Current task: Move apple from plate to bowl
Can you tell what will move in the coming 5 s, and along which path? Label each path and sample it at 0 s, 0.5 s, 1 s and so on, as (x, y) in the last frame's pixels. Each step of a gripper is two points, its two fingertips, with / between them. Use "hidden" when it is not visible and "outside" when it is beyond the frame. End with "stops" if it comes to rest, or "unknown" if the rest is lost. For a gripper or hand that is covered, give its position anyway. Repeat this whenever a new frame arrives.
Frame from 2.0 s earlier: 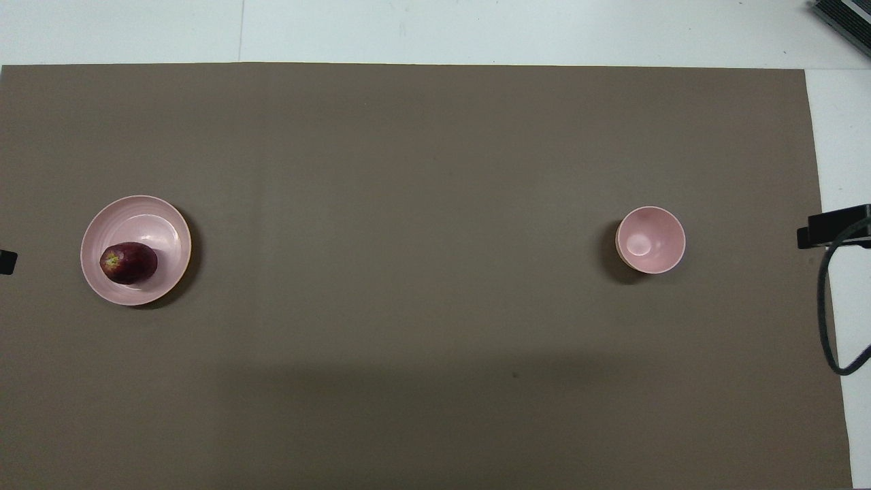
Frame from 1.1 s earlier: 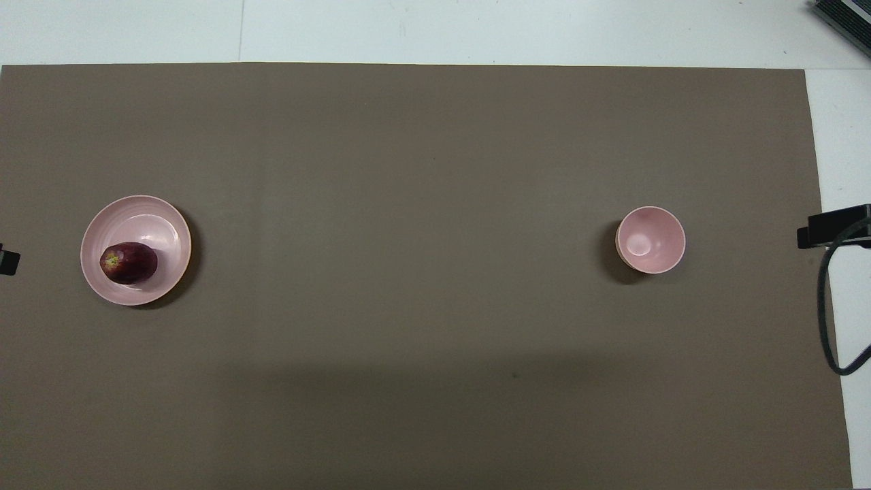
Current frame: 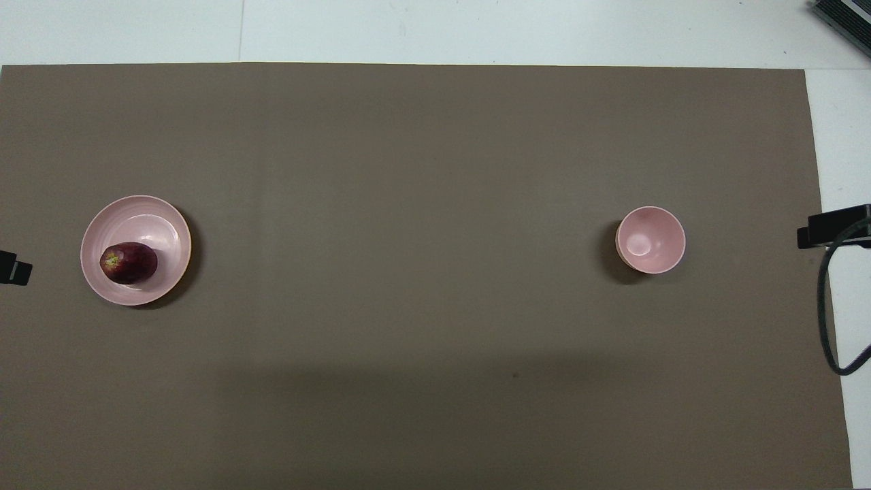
dark red apple: (129, 263) (129, 263) (129, 263) (129, 263) (129, 263) (129, 263) (129, 263) (122, 255) (176, 253) (297, 263) (369, 254)
robot's left gripper: (48, 272)/outside (105, 257)/(37, 250) (119, 254)/(59, 252) (133, 249)/(79, 250) (141, 244)/(90, 248) (149, 250)/(102, 256) (146, 254)/(111, 258) (137, 248)/(99, 251) (236, 247)/(198, 250) (338, 253)/(306, 261) (407, 237)/(377, 249)
robot's right gripper: outside/(805, 238) outside/(805, 238) outside/(805, 238) outside/(805, 238) outside/(805, 238) outside/(805, 239) outside/(805, 239) outside/(804, 239) (811, 254)/(740, 232) (663, 255)/(610, 213) (574, 243)/(539, 188)

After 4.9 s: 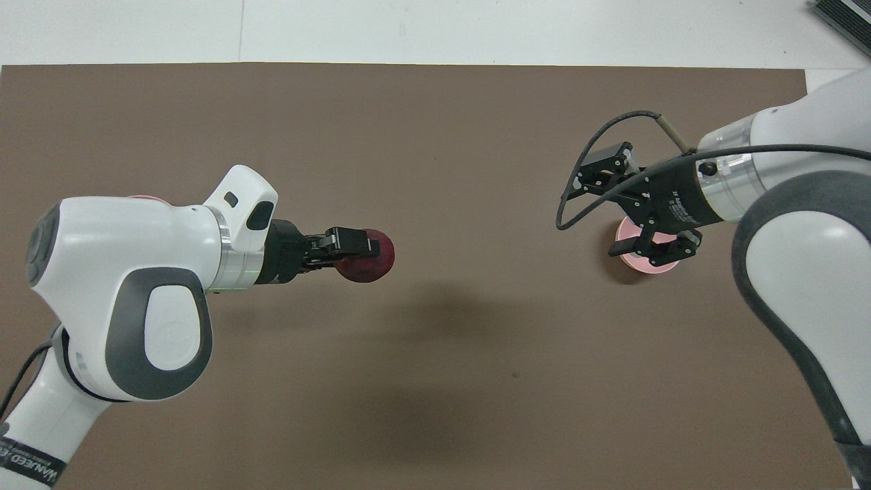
dark red apple: (363, 255) (413, 247) (453, 227) (461, 224) (461, 225) (460, 225) (460, 224) (461, 224) (481, 228) (578, 235) (627, 224)
robot's left gripper: (400, 238)/(370, 250) (443, 220)/(414, 235) (466, 212)/(436, 228) (473, 211)/(442, 227) (472, 211)/(442, 227) (471, 209)/(441, 226) (473, 207)/(438, 226) (451, 198)/(410, 220) (372, 211)/(329, 228) (275, 234)/(220, 237) (176, 218)/(107, 214)
robot's right gripper: (583, 243)/(547, 188) (518, 246)/(495, 185) (484, 248)/(465, 184) (472, 254)/(453, 190) (469, 256)/(450, 191) (462, 251)/(447, 198) (462, 250)/(447, 197) (463, 250)/(447, 197) (509, 255)/(485, 209) (589, 245)/(550, 221) (642, 211)/(600, 208)

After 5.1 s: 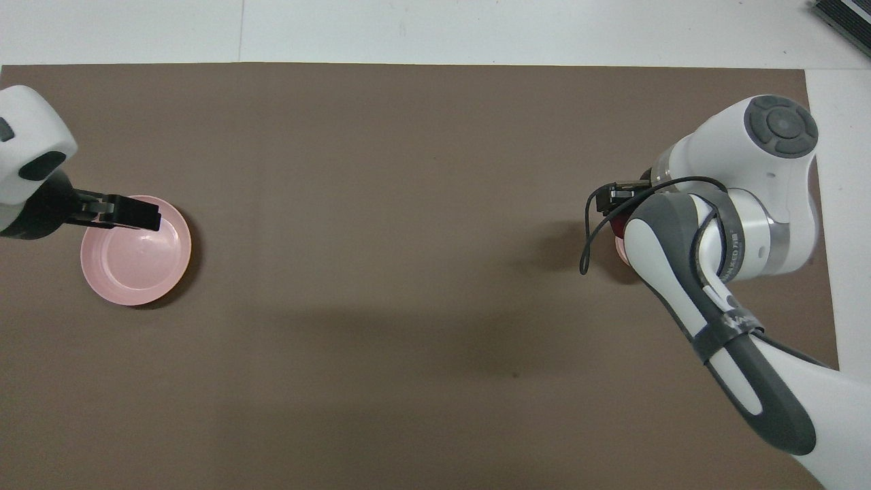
dark red apple: (633, 222) (649, 227) (648, 233) stops
robot's left gripper: (158, 218)/(87, 213) (97, 234)/(18, 226) (73, 248)/outside (82, 253)/(0, 242) (94, 254)/(13, 242) (94, 255)/(11, 245) (93, 256)/(10, 245) (80, 254)/outside stops
robot's right gripper: (647, 209)/(605, 209) (667, 216)/(628, 221) (666, 223)/(626, 229) (666, 228)/(627, 234) (665, 228)/(627, 234) (665, 230)/(627, 236) (665, 228)/(627, 234) (662, 226)/(625, 231) (662, 226)/(624, 232) (668, 225)/(621, 231) (684, 210)/(633, 214)

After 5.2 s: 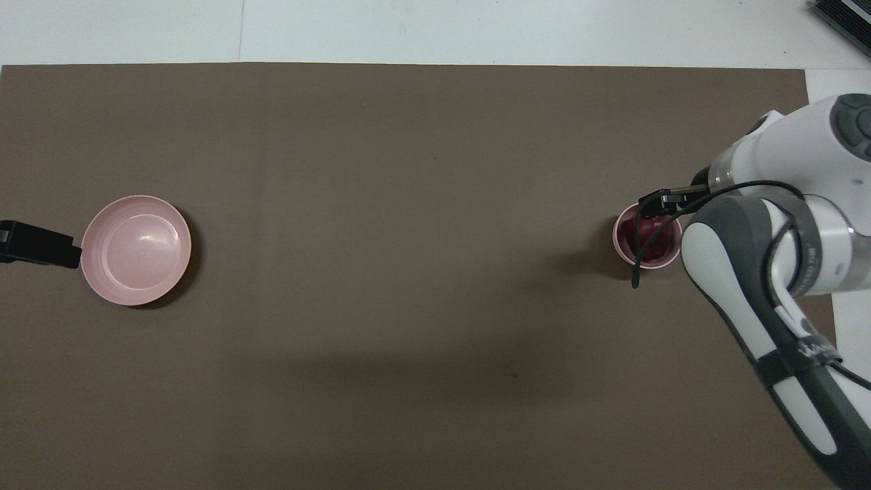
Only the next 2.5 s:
robot's left gripper: (76, 255)/outside (61, 256)/outside stops
robot's right gripper: (702, 209)/(647, 212) (783, 226)/(715, 228) (868, 239)/(785, 242) outside/(798, 246) outside/(797, 249) outside/(804, 250)

